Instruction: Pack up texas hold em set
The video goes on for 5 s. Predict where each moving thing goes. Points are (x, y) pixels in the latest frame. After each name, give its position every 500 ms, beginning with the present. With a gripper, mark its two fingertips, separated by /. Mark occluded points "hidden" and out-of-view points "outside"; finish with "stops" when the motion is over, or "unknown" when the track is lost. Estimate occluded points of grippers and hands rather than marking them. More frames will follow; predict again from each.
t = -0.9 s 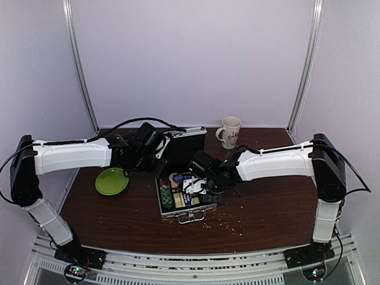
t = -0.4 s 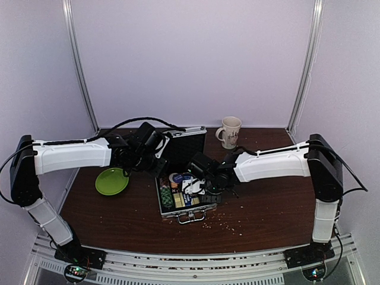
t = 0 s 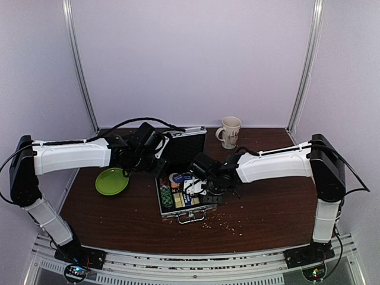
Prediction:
silver aluminium poker case: (185, 176) (185, 177) (186, 183) (186, 189) (187, 190) (191, 191) (194, 192) stops
robot's left gripper: (155, 161)/(166, 168) (152, 163)/(164, 170) (153, 178)/(163, 186) (135, 186)/(153, 197) (153, 180)/(166, 178) (168, 181)/(179, 180) (159, 176)/(173, 177) (165, 202)/(176, 209) (186, 216)/(196, 224) (188, 218)/(200, 226) (185, 221)/(197, 230)
robot's right gripper: (207, 199)/(208, 186) (209, 193)/(211, 180) (225, 196)/(228, 183) (235, 173)/(242, 161) (209, 188)/(216, 184) (215, 203)/(221, 199) (231, 190)/(236, 187) (221, 175)/(224, 170) (207, 190)/(210, 187) stops

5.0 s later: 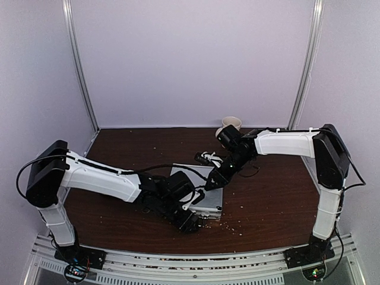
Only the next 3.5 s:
robot's left gripper: (184, 220)/(197, 230) (187, 221)/(199, 231) (193, 210)/(204, 220) (189, 214)/(193, 219) (193, 220)/(193, 220) (191, 221)/(191, 221) (186, 219)/(186, 220) (154, 174)/(166, 187)
robot's right gripper: (206, 189)/(209, 186) (206, 189)/(209, 186) (206, 189)/(209, 185) (206, 189)/(209, 185) (206, 189)/(209, 185) (206, 189)/(208, 185) (206, 189)/(209, 185) (244, 146)/(252, 136)

